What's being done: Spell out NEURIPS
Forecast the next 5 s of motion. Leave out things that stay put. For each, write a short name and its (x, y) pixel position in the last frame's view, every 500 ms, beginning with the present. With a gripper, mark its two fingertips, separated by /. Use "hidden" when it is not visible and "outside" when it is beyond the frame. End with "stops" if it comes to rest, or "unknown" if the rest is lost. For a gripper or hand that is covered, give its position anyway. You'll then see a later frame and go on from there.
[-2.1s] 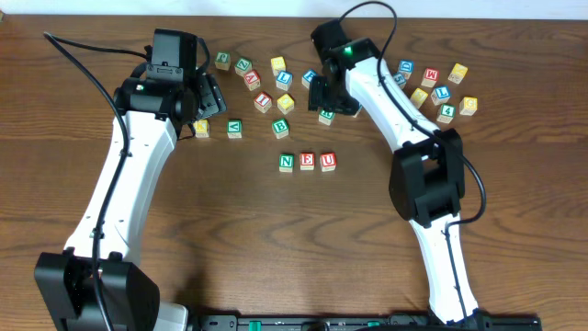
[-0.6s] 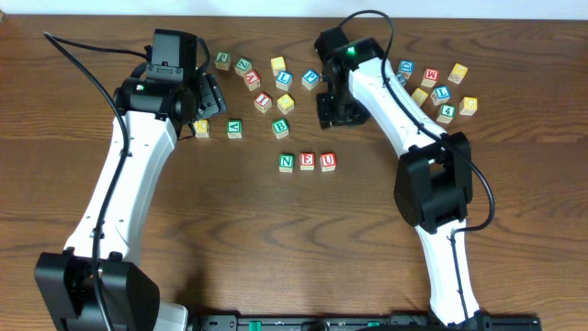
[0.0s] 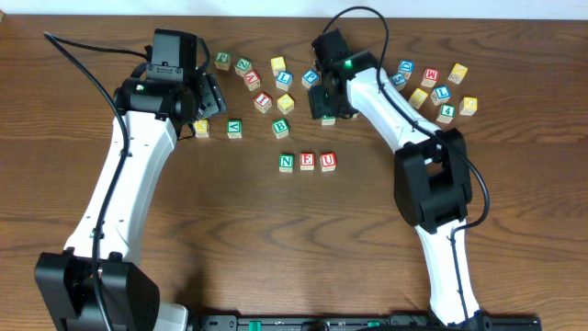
green R block: (328, 117) (328, 117) hidden (350, 127) (353, 145) (353, 157) (351, 158) (349, 160) stops
robot's right gripper: (316, 111)/(339, 108) (321, 116)/(336, 114) (326, 122)/(337, 121) (339, 125)/(351, 124) (349, 154)/(360, 152) (348, 161)/(359, 160) (347, 163)/(358, 162) (345, 163)/(357, 162) (340, 166)/(352, 166) stops

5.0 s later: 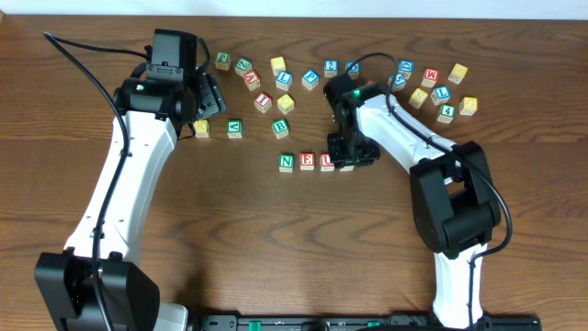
robot's left gripper: (172, 107)/(210, 97) (172, 107)/(210, 97) (168, 111)/(214, 98) (168, 111)/(214, 99) (168, 110)/(214, 97) (168, 100)/(214, 88) (168, 93)/(215, 83) stops
robot's right gripper: (340, 165)/(355, 164) (334, 142)/(356, 139) (338, 98)/(365, 96) (334, 82)/(365, 81) (332, 77)/(364, 76) (330, 71)/(362, 70) (337, 71)/(368, 71) (379, 65)/(415, 68) (381, 63)/(414, 67) (353, 70)/(386, 72) (357, 76)/(389, 79)

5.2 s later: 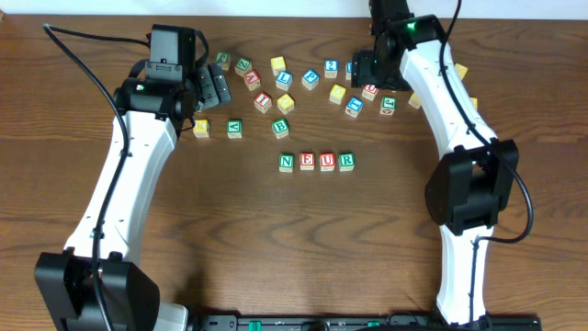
red I block: (263, 102) (263, 102) (263, 102) (263, 102) (263, 102) (263, 102) (263, 102) (262, 103) hidden hidden (266, 81)
robot's right gripper: (357, 81)/(388, 83) (369, 78)/(401, 82) (356, 71)/(387, 75) (340, 74)/(372, 77) (298, 67)/(327, 67) (270, 71)/(296, 71) (251, 92)/(273, 97) (252, 101)/(273, 106) (256, 101)/(271, 104) (261, 104)/(275, 104) (267, 77)/(288, 76)

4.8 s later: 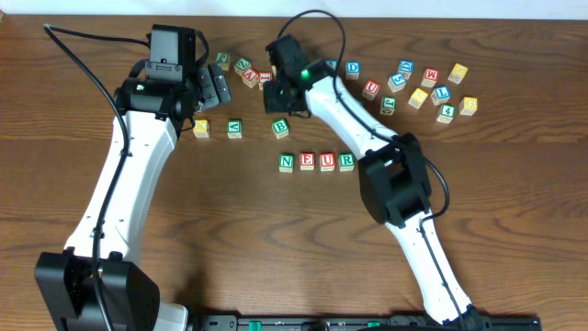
robot's left gripper: (168, 93)/(215, 83) (168, 93)/(215, 83) (179, 85)/(216, 77) (223, 65)/(249, 62) (256, 75)/(278, 75) (247, 71)/(269, 71) (249, 71)/(271, 70) (250, 73)/(271, 73) (255, 73)/(274, 73) stops
robot's right gripper: (268, 101)/(285, 100) (269, 79)/(292, 76) (327, 62)/(353, 62) (358, 66)/(384, 68) (359, 71)/(388, 73) (360, 74)/(389, 75) stops

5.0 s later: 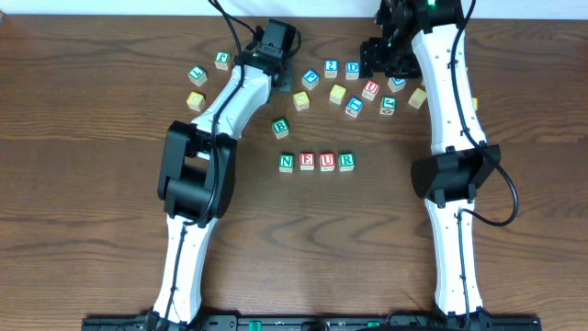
robot's left gripper: (254, 74)/(274, 75) (247, 73)/(267, 74) (252, 75)/(272, 75) (252, 80)/(272, 81) (259, 84)/(279, 86) (258, 82)/(278, 84) (242, 79)/(262, 80) (240, 88)/(260, 88) (238, 88)/(256, 86) (239, 93)/(254, 90) (243, 91)/(252, 90)

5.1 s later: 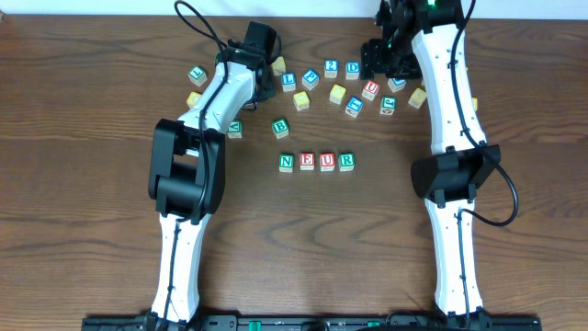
robot's left gripper: (242, 92)/(251, 90) (260, 73)/(271, 73) (350, 122)/(361, 125) (374, 157)/(383, 161) (375, 149)/(384, 153) (369, 155)/(379, 160) (369, 151)/(378, 157) (367, 153)/(370, 163) (371, 151)/(373, 161) (371, 145)/(374, 167) (371, 125)/(379, 167)
robot's right gripper: (363, 76)/(394, 77) (402, 62)/(435, 67) (484, 53)/(517, 69) (488, 56)/(522, 72) stops

